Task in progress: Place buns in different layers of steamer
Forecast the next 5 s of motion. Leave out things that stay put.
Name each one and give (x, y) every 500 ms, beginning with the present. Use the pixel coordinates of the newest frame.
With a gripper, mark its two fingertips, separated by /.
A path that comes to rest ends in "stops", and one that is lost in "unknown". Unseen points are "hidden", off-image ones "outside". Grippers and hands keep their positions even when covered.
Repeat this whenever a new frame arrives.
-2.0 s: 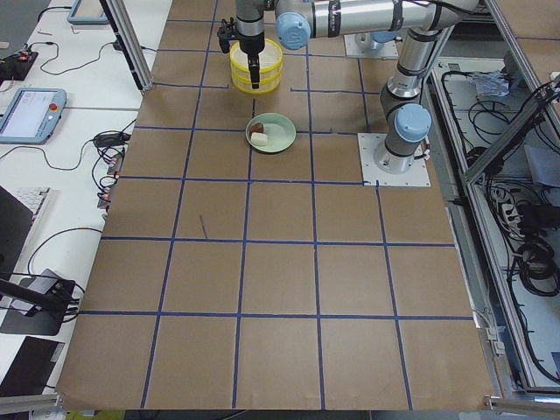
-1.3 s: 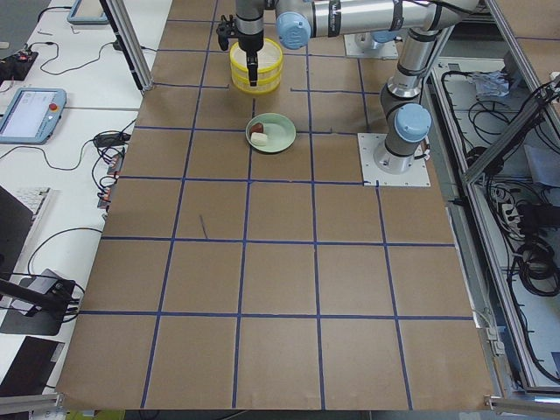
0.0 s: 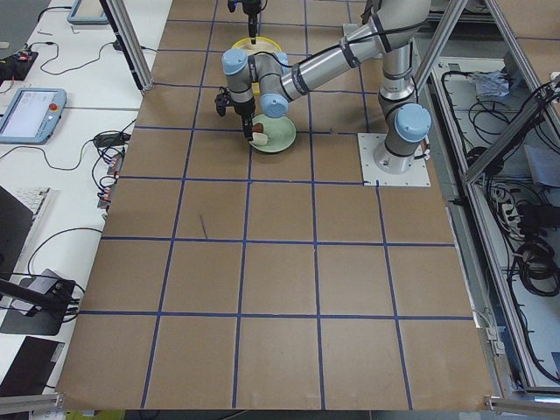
white bun: (259, 139) (259, 139) (259, 139) (259, 139) (260, 140) (258, 137) (254, 129) (251, 104) (249, 85) (246, 67) hidden
yellow steamer layer: (256, 60) (256, 55) (256, 50) (256, 43) (258, 15) (259, 0) hidden hidden hidden hidden hidden
left gripper (near arm): (249, 141)/(250, 127) (250, 142)/(251, 129) (251, 144)/(252, 131) (251, 145)/(253, 132) (253, 144)/(253, 134) (252, 138)/(252, 132) (247, 129)/(248, 123) (247, 104)/(247, 97) (249, 87)/(247, 80) (251, 70)/(247, 62) (250, 86)/(248, 77)
right gripper (far arm): (253, 44)/(253, 37) (254, 39)/(254, 33) (255, 35)/(255, 30) (256, 31)/(256, 27) outside outside outside outside outside outside outside

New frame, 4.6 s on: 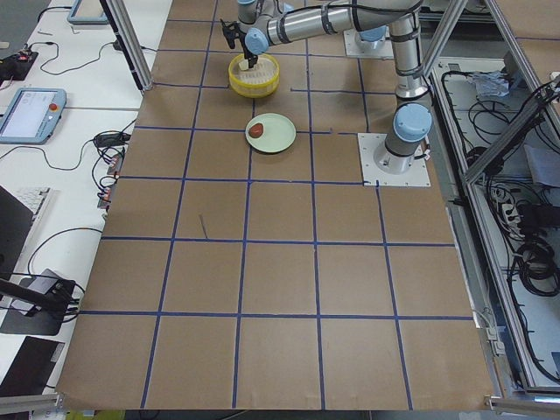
brown bun: (256, 129) (256, 129) (256, 129) (256, 130) (255, 131) (253, 129) (244, 116) (238, 99) (238, 77) (239, 56) (239, 55)
yellow steamer layer: hidden hidden hidden (253, 29) (253, 45) (253, 59) stops
left gripper (near arm): (251, 67)/(247, 60) (250, 89)/(248, 80) (249, 112)/(249, 100) (250, 126)/(252, 115) (254, 130)/(255, 121) (256, 132)/(256, 124) (247, 118)/(247, 111) (242, 101)/(243, 94) (242, 79)/(243, 72) (243, 57)/(244, 50) (242, 57)/(243, 50)
right gripper (far arm): outside outside outside (255, 14)/(255, 10) (255, 29)/(255, 25) (255, 42)/(255, 38) (254, 45)/(254, 39) (254, 46)/(254, 40) outside outside outside

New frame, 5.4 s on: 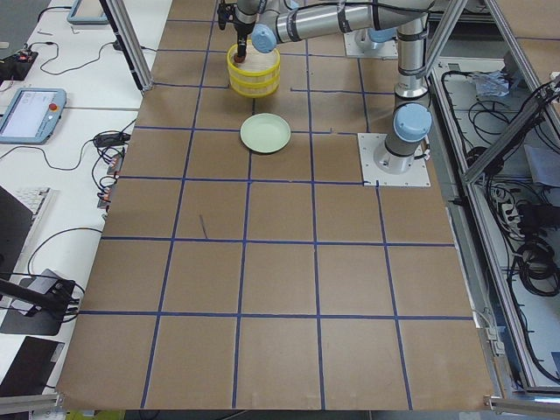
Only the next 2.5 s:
left gripper (near arm): (242, 60)/(242, 52) (248, 71)/(249, 61) (255, 81)/(255, 69) (259, 87)/(259, 74) stops

